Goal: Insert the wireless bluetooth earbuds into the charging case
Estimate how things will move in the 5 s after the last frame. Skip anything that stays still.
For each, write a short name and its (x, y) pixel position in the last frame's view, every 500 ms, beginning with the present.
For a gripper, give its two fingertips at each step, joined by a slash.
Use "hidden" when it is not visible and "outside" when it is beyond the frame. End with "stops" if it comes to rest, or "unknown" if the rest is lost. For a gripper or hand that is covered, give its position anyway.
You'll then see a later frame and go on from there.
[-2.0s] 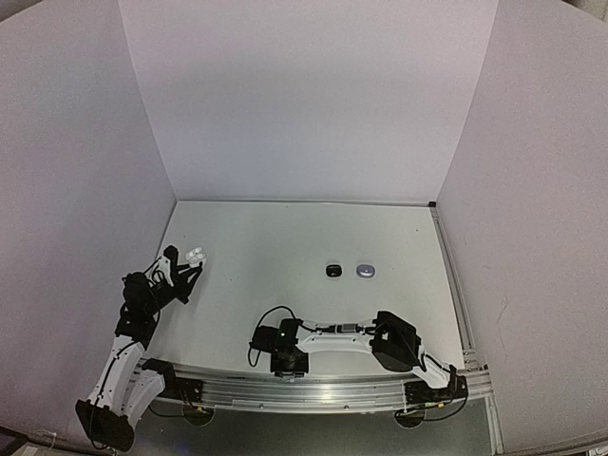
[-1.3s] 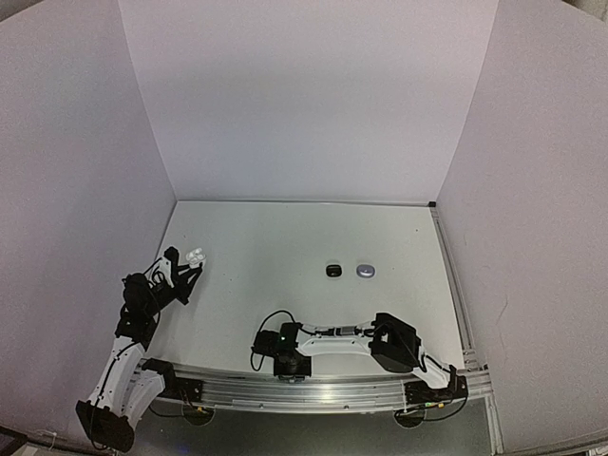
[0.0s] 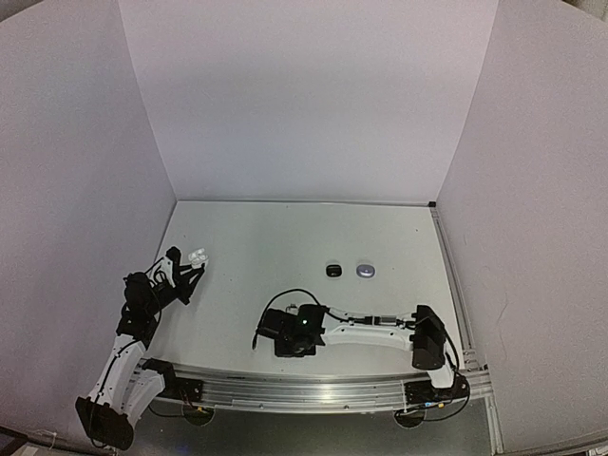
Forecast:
white charging case: (199, 258) (212, 279) (217, 297) (215, 300) (214, 300) (214, 300) (213, 299) stops
left gripper: (203, 264)/(204, 270) (213, 283)/(215, 290) (216, 298)/(218, 307) (213, 300)/(216, 310) (212, 299)/(215, 310) (212, 299)/(215, 310) (212, 298)/(215, 308) (212, 296)/(215, 307) stops
right gripper: (292, 354)/(296, 354) (271, 316)/(274, 319) (239, 292)/(240, 295) (212, 288)/(213, 292) (205, 288)/(207, 292) (206, 289)/(208, 293) (207, 288)/(209, 292) stops

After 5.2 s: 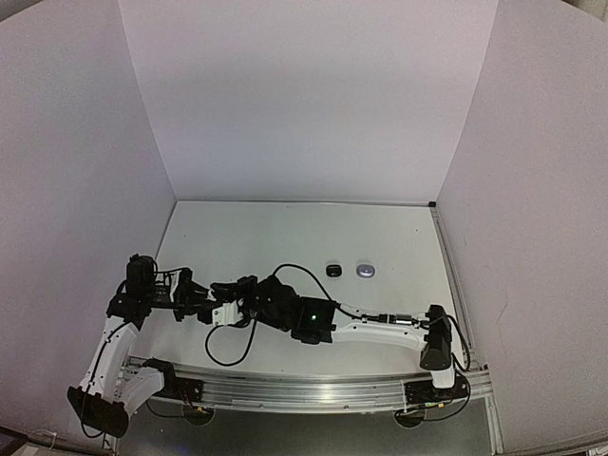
white charging case: (216, 294) (217, 292) (219, 294) (220, 297) (220, 296) (221, 289) (222, 286) (222, 281) (240, 275) (303, 261) (297, 275)
left gripper: (215, 293)/(218, 303) (215, 293)/(218, 302) (216, 294)/(219, 304) (217, 296)/(219, 307) (216, 293)/(219, 303) (219, 286)/(222, 296) (219, 284)/(223, 295) (219, 281)/(223, 293) (220, 271)/(226, 299) (212, 266)/(225, 289) (213, 266)/(226, 289)
right gripper: (210, 285)/(212, 290) (210, 277)/(218, 295) (217, 261)/(223, 274) (226, 243)/(228, 247) (226, 289)/(227, 292) (231, 287)/(231, 293) (226, 281)/(228, 287) (225, 281)/(225, 288) (241, 276)/(239, 281) (300, 261)/(302, 266) (295, 273)/(297, 278)

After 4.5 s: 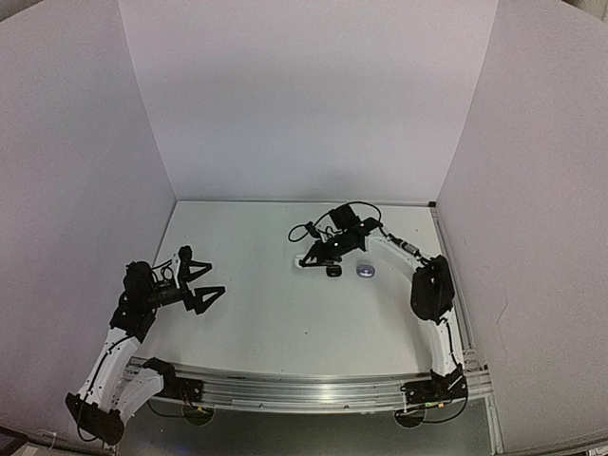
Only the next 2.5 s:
white charging case: (303, 261) (297, 275) stops
left gripper: (212, 266)/(225, 289) (213, 266)/(226, 289) (213, 266)/(227, 289) (213, 267)/(227, 289) (196, 275)/(201, 295) (187, 279)/(188, 298)
right gripper: (300, 261)/(302, 266) (295, 273)/(297, 278) (295, 272)/(298, 275) (295, 270)/(300, 272) (348, 250)/(351, 257) (374, 240)/(377, 249)

